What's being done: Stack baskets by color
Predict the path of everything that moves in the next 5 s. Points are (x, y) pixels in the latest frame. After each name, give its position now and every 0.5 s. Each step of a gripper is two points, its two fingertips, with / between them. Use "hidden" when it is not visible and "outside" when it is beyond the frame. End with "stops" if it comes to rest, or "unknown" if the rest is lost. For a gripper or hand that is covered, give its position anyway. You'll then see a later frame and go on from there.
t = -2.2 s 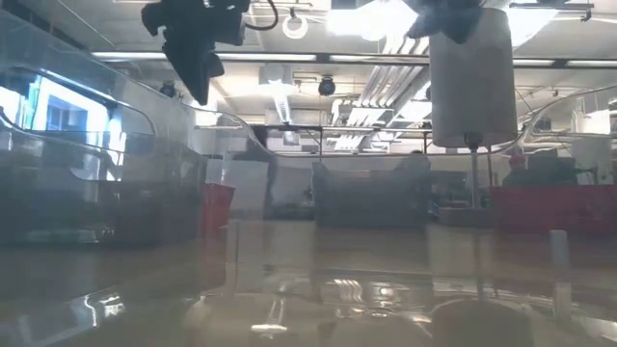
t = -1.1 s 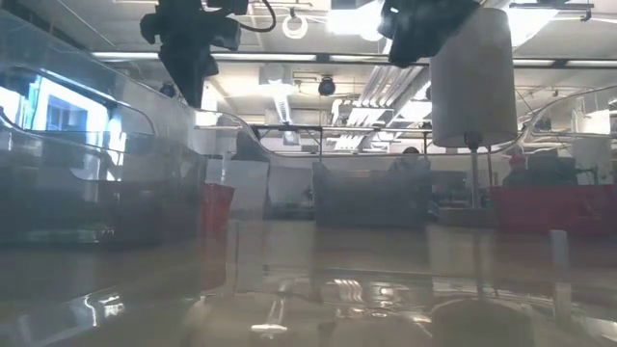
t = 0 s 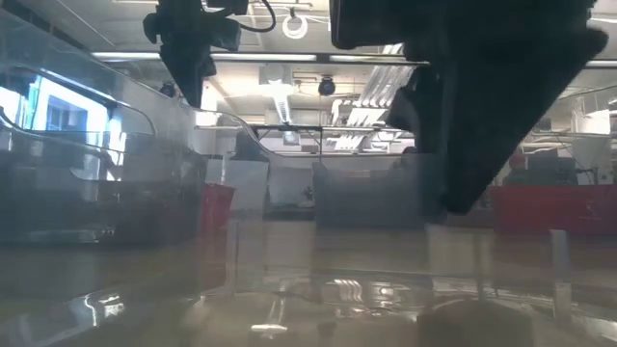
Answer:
clear plastic basket: (337, 222) (330, 212) (342, 116) (334, 112) (315, 104) (292, 94) (288, 92) (299, 94) (300, 93) (293, 90) (286, 87)
robot's left gripper: (198, 108)/(195, 106) (193, 109)/(189, 106) (192, 108)/(187, 105) (191, 89)/(187, 84) (185, 74)/(183, 69) (196, 70)/(197, 68) (210, 64)/(213, 62) (235, 64)/(239, 62) (254, 63)/(259, 61) (252, 68)/(257, 67) (247, 72)/(252, 71)
robot's right gripper: (451, 213)/(434, 218) (411, 226)/(411, 226) (370, 162)/(370, 162) (355, 127)/(355, 127) (333, 134)/(333, 134) (308, 94)/(308, 94) (326, 91)/(326, 91) (335, 92)/(335, 92) (340, 96)/(340, 96) (330, 90)/(330, 90) (320, 82)/(320, 82)

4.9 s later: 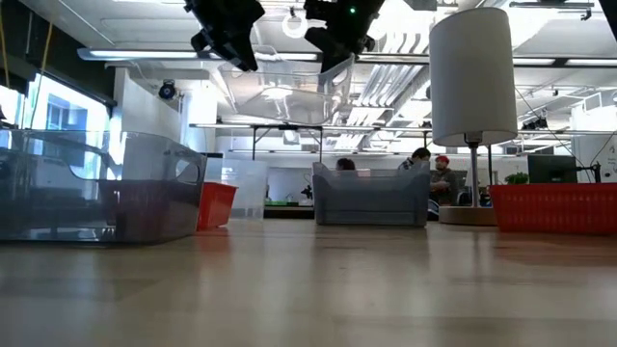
clear plastic basket: (287, 88) (282, 85) (280, 85) (273, 89) (254, 102) (247, 107) (242, 107) (235, 106) (217, 116) (210, 124) (210, 146)
robot's left gripper: (249, 71)/(254, 70) (244, 75)/(248, 74) (245, 75)/(245, 75) (241, 79)/(241, 79) (220, 93)/(220, 93) (210, 97)/(210, 97) (205, 100)/(205, 100) (193, 105)/(193, 105) (179, 108)/(179, 108) (158, 114)/(158, 114) (164, 134)/(164, 134)
robot's right gripper: (321, 83)/(321, 83) (316, 79)/(316, 79) (315, 79)/(315, 79) (309, 73)/(314, 72) (321, 57)/(328, 53) (342, 54)/(349, 49) (361, 73)/(366, 68) (375, 88)/(380, 83) (388, 96)/(392, 91) stops

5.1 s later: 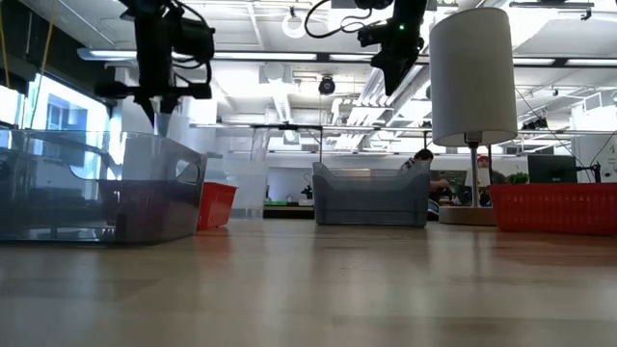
clear plastic basket: (210, 151) (207, 171) (205, 179) stops
red slotted basket: (171, 205) (171, 205) (171, 205) (171, 205) (171, 205) (171, 205) (171, 205) (171, 205) (173, 204) (179, 202) (204, 194)
robot's left gripper: (162, 138)/(162, 138) (157, 142)/(162, 141) (155, 137)/(165, 137) (166, 112)/(173, 111) (172, 81)/(179, 77) (174, 75)/(180, 69) stops
robot's right gripper: (388, 96)/(393, 91) (388, 96)/(393, 91) (366, 91)/(369, 95) (350, 70)/(348, 76) (330, 58)/(322, 64) (294, 84)/(281, 83) (254, 117)/(242, 110) (235, 158)/(222, 148) (225, 181)/(213, 170) (229, 212)/(217, 201) (240, 213)/(239, 212)

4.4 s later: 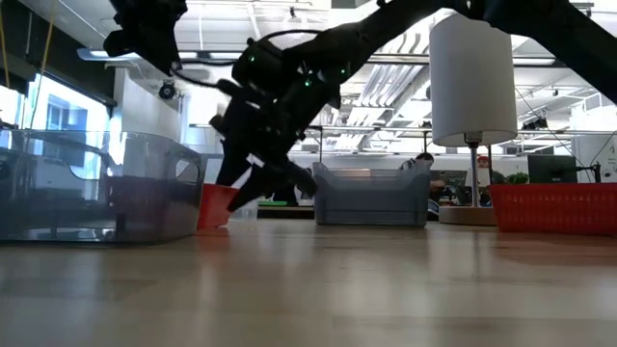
red slotted basket: (174, 203) (199, 196) (231, 175) (273, 135) (308, 89) (353, 103) (421, 85) (475, 92) (509, 113) (521, 131) (534, 147)
robot's right gripper: (227, 207)/(214, 196) (236, 213)/(235, 212) (262, 185)/(262, 185) (307, 135)/(307, 135) (352, 85)/(352, 85) (389, 102)/(389, 102) (450, 76)/(450, 76) (515, 95)/(515, 95) (559, 106)/(559, 106) (568, 111)/(568, 111) (607, 150)/(607, 150)

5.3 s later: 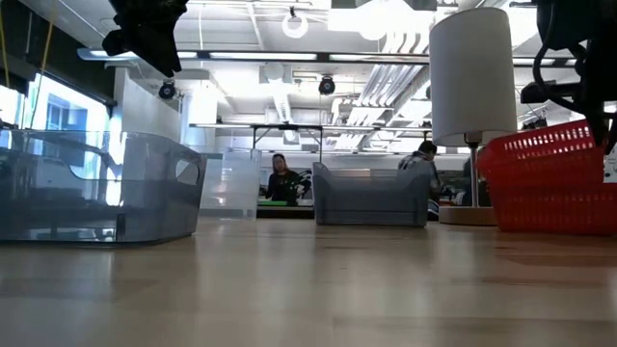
red slotted basket: (542, 156) (548, 158) (545, 168) (543, 177) (542, 181) (532, 192) (524, 200) stops
red slotted basket: (561, 208) (561, 208) (549, 209) (544, 209) (543, 209) (532, 209) (524, 208) stops
robot's left gripper: (173, 77)/(179, 73) (173, 77)/(179, 73) (173, 77)/(179, 73) (173, 77)/(179, 73) (173, 77)/(179, 73) (173, 77)/(179, 73) (174, 75)/(179, 71) (170, 66)/(173, 60) (153, 60)/(150, 53) (132, 115)/(126, 111) (137, 155)/(131, 155)
robot's right gripper: (608, 153)/(608, 153) (615, 155)/(615, 155) outside outside (608, 170)/(608, 170) (600, 171)/(584, 170) (541, 110)/(531, 110) (475, 65)/(470, 66) (431, 61)/(429, 62) (423, 62)/(422, 63) (424, 62)/(422, 63)

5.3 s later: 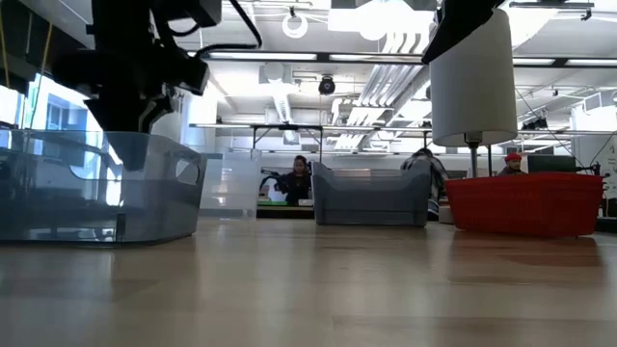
translucent smoky gray basket: (96, 187) (96, 187) (100, 186) (157, 168) (266, 123) (323, 78) (344, 61) (351, 84) (355, 106) (344, 125) (324, 145)
gray plastic bin: (371, 196) (371, 196) (371, 196) (371, 196) (371, 196) (371, 196) (371, 196) (371, 196) (369, 196) (351, 195) (321, 195)
robot's left gripper: (141, 172)/(136, 173) (141, 201)/(136, 204) (150, 217)/(150, 217) (200, 194)/(200, 194) (289, 129)/(289, 129) (330, 66)/(330, 66) (346, 41)/(346, 41) (349, 75)/(349, 75) (359, 97)/(359, 97) (349, 121)/(349, 121) (343, 131)/(343, 131)
robot's right gripper: (424, 62)/(423, 63) (426, 63)/(424, 64) (426, 62)/(424, 64) (424, 66)/(424, 66) (428, 65)/(431, 63) (432, 73)/(435, 72) (437, 81)/(441, 80) (444, 80)/(448, 77) (442, 81)/(446, 79) (433, 83)/(436, 82) (430, 83)/(434, 82)

